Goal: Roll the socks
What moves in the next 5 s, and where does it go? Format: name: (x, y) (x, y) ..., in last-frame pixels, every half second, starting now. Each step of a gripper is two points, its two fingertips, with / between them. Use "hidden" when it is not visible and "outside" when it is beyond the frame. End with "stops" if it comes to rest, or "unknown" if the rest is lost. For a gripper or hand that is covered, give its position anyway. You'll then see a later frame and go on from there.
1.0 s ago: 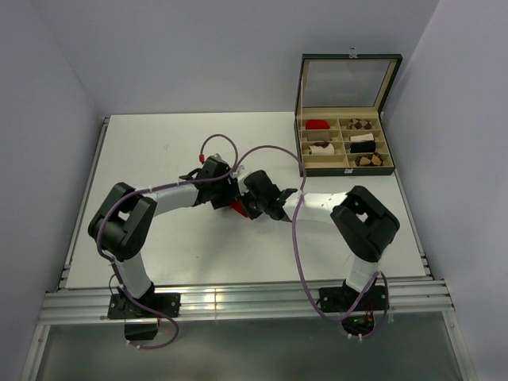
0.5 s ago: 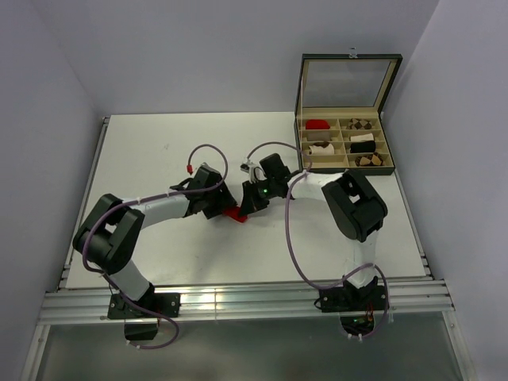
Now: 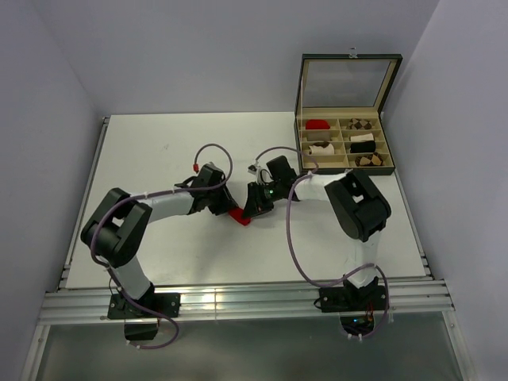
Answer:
red sock: (239, 215) hidden hidden hidden (242, 210) (241, 211) hidden hidden hidden (277, 174) (302, 163)
robot's left gripper: (231, 209)/(237, 206) (236, 206)/(242, 204) (237, 206)/(243, 203) (233, 206)/(245, 200) (234, 206)/(243, 202) (236, 206)/(243, 203) (237, 207)/(244, 203) (237, 206)/(244, 203) (233, 205)/(245, 199) (187, 169)/(203, 156) (121, 143)/(144, 124)
robot's right gripper: (242, 218)/(245, 217) (241, 214)/(252, 207) (242, 220)/(250, 212) (246, 212)/(246, 212) (245, 212)/(245, 212) (243, 215)/(252, 210) (242, 218)/(252, 210) (238, 215)/(248, 208) (249, 215)/(251, 214) (270, 194)/(275, 193) (306, 162)/(310, 165)

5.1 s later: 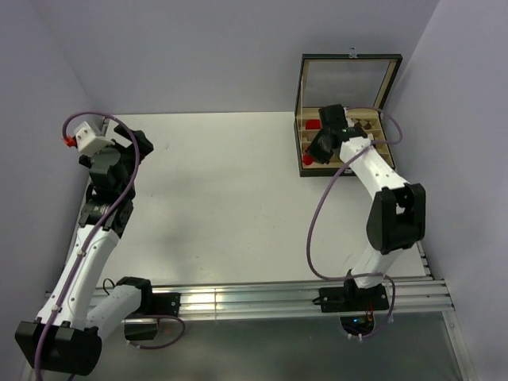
red sock: (309, 160) (309, 161) (320, 162) stops
robot's left gripper: (116, 150)/(140, 131) (110, 151)/(136, 134) (107, 153)/(135, 135) (108, 153)/(136, 136) (108, 153)/(136, 136) (108, 153)/(136, 136) (109, 153)/(136, 136) (106, 154)/(134, 137) (79, 157)/(109, 137) (74, 186)/(103, 165) (85, 191)/(112, 170)
robot's right gripper: (308, 156)/(311, 159) (309, 160)/(312, 164) (320, 162)/(322, 166) (325, 162)/(327, 166) (321, 150)/(327, 167) (322, 150)/(329, 167) (326, 155)/(330, 162) (345, 136)/(353, 145) (395, 150)/(417, 164) (392, 183)/(416, 194) (389, 183)/(414, 193)

